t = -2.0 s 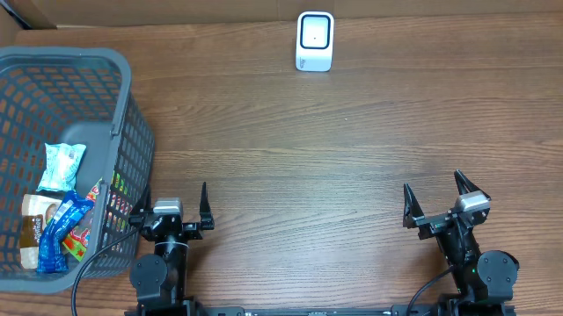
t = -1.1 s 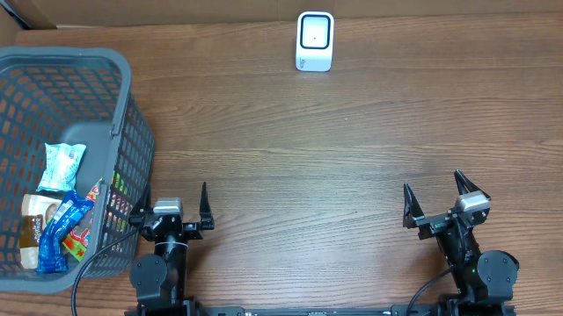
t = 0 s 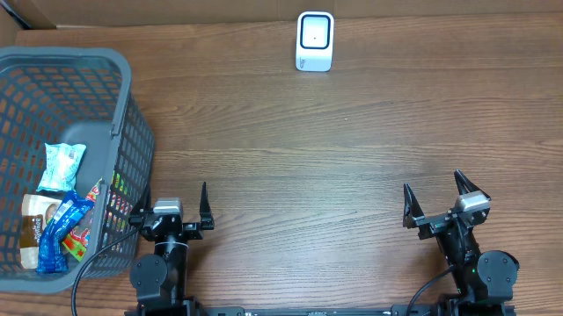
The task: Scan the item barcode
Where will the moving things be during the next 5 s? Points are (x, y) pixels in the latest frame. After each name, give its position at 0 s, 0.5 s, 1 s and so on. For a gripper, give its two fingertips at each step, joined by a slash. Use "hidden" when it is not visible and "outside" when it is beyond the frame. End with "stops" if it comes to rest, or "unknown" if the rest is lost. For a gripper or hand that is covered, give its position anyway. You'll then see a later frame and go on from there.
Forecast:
blue snack bar packet: (61, 230) (61, 230) (61, 230) (61, 230) (61, 230) (61, 230) (61, 230) (61, 230) (61, 230) (44, 120) (255, 107)
robot's left gripper: (151, 186)/(199, 184) (151, 186)/(199, 184) (151, 186)/(199, 184) (150, 182)/(196, 177) (157, 133)/(203, 134) (47, 97)/(112, 75) (18, 190)/(47, 159) (60, 223)/(80, 191) (70, 220)/(71, 219) (48, 98)/(50, 96) (265, 103)/(267, 103)
robot's right gripper: (406, 184)/(453, 172) (406, 184)/(453, 172) (406, 184)/(453, 172) (407, 184)/(454, 172) (424, 154)/(478, 140) (399, 106)/(442, 96) (384, 104)/(420, 103) (387, 111)/(424, 110) stops

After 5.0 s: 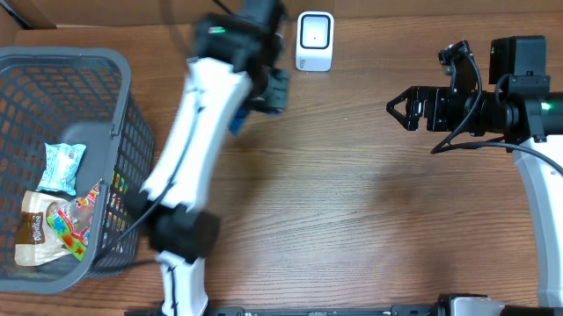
blue snack bar packet: (255, 107) (274, 130) (293, 153) (301, 162) stops
green gummy candy bag: (88, 219) (88, 219) (88, 219) (89, 218) (82, 187) (62, 115) (214, 145) (243, 168) stops
cream and brown snack pouch: (55, 229) (55, 229) (55, 229) (55, 229) (55, 229) (55, 229) (55, 229) (55, 229) (55, 229) (54, 200) (51, 152)
robot's left gripper: (265, 103)/(267, 103) (287, 137)/(328, 141) (47, 103)/(101, 66) (79, 212)/(106, 172) (116, 211)/(116, 211) (37, 119)/(38, 118) (244, 139)/(244, 139) (221, 118)/(259, 109) (21, 200)/(51, 157) (85, 241)/(100, 204) (98, 212)/(99, 210)

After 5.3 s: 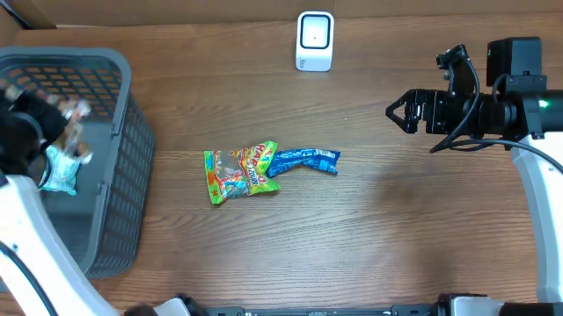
cream and brown snack pouch: (49, 123) (251, 165) (303, 188) (315, 203) stops
small light teal packet: (62, 168) (62, 168) (62, 168) (62, 168) (62, 168) hidden (76, 165) (86, 167) (93, 168) (93, 168) (80, 157)
robot's left gripper: (53, 115)/(56, 112) (278, 167)/(281, 168) (261, 153)/(303, 162) (22, 141)/(66, 102) (57, 169)/(92, 139) (47, 184)/(82, 162) (70, 176)/(70, 176) (48, 125)/(48, 125) (17, 137)/(65, 107) (84, 157)/(109, 147) (101, 161)/(102, 160)

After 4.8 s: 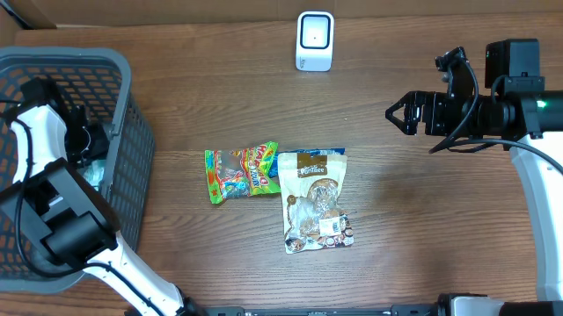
small light teal packet: (93, 168) (60, 140) (223, 133) (261, 194) (274, 219) stops
grey plastic basket: (67, 167) (67, 167) (67, 167) (67, 167) (60, 165) (44, 162) (42, 162) (36, 164) stops
robot's left gripper: (97, 160)/(106, 156) (53, 119)/(53, 119) (239, 126)/(240, 127) (267, 196)/(293, 204) (182, 174)/(208, 173) (129, 176)/(150, 174) (135, 208)/(154, 200) (123, 217)/(142, 206) (183, 152)/(219, 146) (156, 77)/(203, 68) (160, 83)/(206, 74)
robot's right gripper: (387, 115)/(424, 117) (387, 116)/(424, 117) (387, 114)/(424, 115) (387, 114)/(424, 115) (387, 115)/(424, 115) (387, 113)/(424, 113) (387, 113)/(424, 113) (387, 113)/(424, 114) (387, 113)/(424, 113) (369, 122)/(404, 122) (357, 160)/(388, 161)

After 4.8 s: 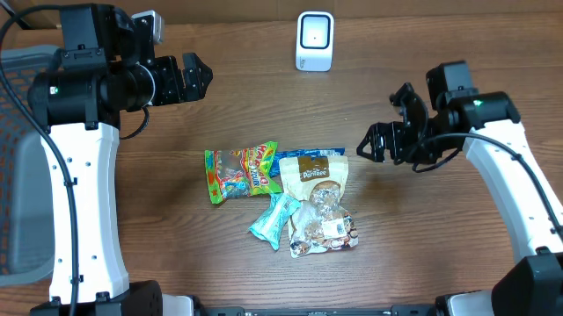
blue snack bar packet: (306, 161) (306, 161) (306, 161) (306, 161) (306, 161) (306, 161) (306, 158) (307, 153) (308, 150) stops
cream and brown snack pouch: (318, 205) (318, 205) (318, 205) (318, 205) (318, 206) (317, 206) (317, 196) (315, 162) (310, 110) (311, 83) (314, 83)
robot's right gripper: (358, 154)/(392, 155) (351, 170)/(379, 169) (328, 180)/(353, 173) (329, 194)/(353, 190) (319, 196)/(341, 190) (320, 198)/(337, 194) (326, 195)/(326, 195) (324, 141)/(324, 141) (323, 95)/(323, 95) (328, 85)/(328, 85) (331, 84)/(331, 84)

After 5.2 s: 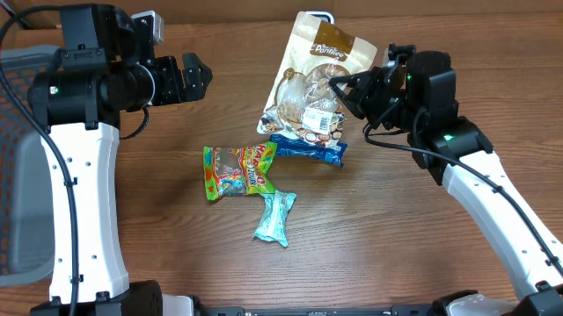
cream and brown snack pouch: (315, 83) (360, 101) (406, 119) (410, 138) (396, 152) (387, 162) (376, 130) (364, 88) (352, 45) (326, 16) (320, 11)
robot's right gripper: (332, 84)/(332, 84) (342, 100)/(342, 100) (413, 116)/(413, 116) (440, 132)/(440, 132) (347, 174)/(373, 163) (370, 148)/(410, 139) (373, 178)/(405, 169) (388, 170)/(389, 170) (367, 73)/(367, 73) (334, 18)/(334, 18) (329, 29)/(329, 29)

